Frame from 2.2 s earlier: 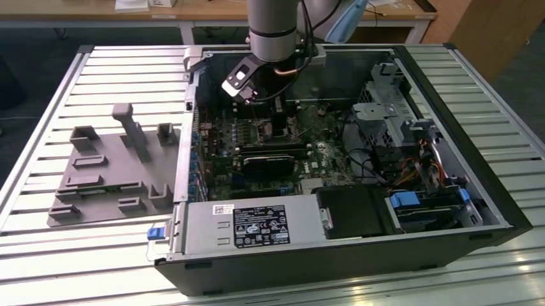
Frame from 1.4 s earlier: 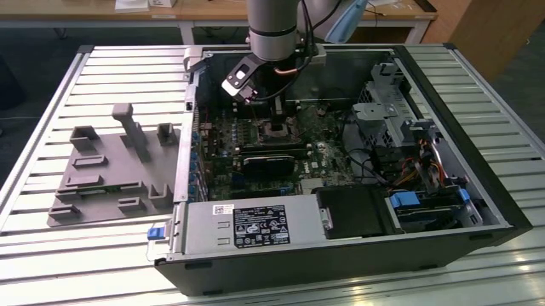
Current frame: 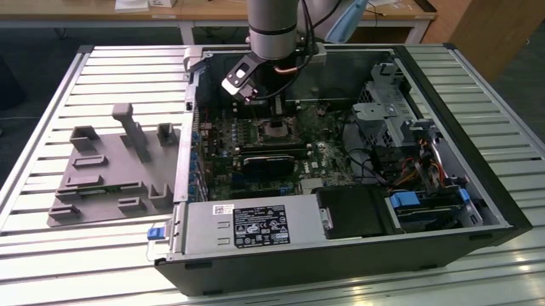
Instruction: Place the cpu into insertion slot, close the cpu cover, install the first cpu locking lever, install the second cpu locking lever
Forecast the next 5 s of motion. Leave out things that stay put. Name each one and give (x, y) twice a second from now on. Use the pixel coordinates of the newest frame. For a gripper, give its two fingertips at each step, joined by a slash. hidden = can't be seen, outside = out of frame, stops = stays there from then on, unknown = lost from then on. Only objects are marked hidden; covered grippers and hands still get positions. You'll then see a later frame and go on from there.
gripper: (277, 128)/(277, 128) (277, 128)/(277, 128) (278, 128)/(278, 128) (278, 126)/(278, 126) (278, 123)/(278, 123) (279, 119)/(279, 119) (279, 115)/(279, 115) stops

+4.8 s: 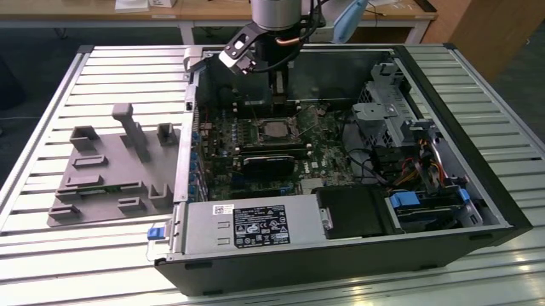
gripper: (279, 112)/(279, 112) (280, 112)/(280, 112) (286, 112)/(286, 112) (294, 112)/(294, 112) (303, 111)/(303, 111) (311, 111)/(311, 111) (320, 111)/(320, 111) (325, 110)/(325, 110) (327, 112)/(327, 111) (327, 114)/(327, 114) (326, 116)/(326, 116)

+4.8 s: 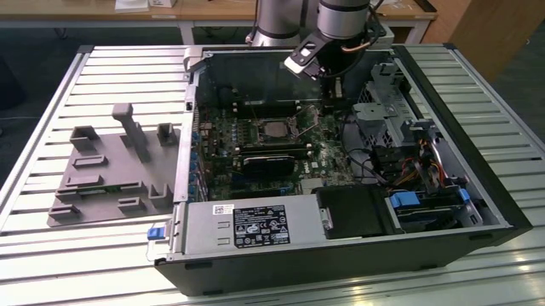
gripper: (326, 115)/(326, 115) (326, 118)/(326, 118) (325, 119)/(325, 119) (325, 119)/(325, 119) (321, 119)/(321, 119) (317, 120)/(317, 120) (317, 120)/(317, 120) (317, 119)/(317, 119) (317, 119)/(317, 119) (314, 119)/(314, 119) (311, 119)/(311, 119)

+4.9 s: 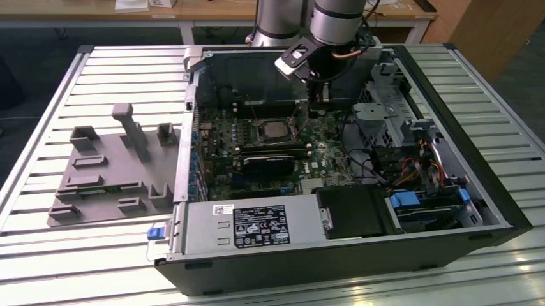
metal cpu socket cover: (301, 119) (298, 118) (295, 118) (293, 118) (287, 119) (279, 126) stops
gripper: (311, 119)/(311, 119) (307, 119)/(307, 119) (304, 119)/(304, 119) (301, 119)/(301, 119) (299, 119)/(299, 119) (299, 119)/(299, 119) (299, 119)/(299, 119) (296, 120)/(296, 120) (292, 121)/(292, 121) (289, 121)/(289, 121) (285, 123)/(285, 122)

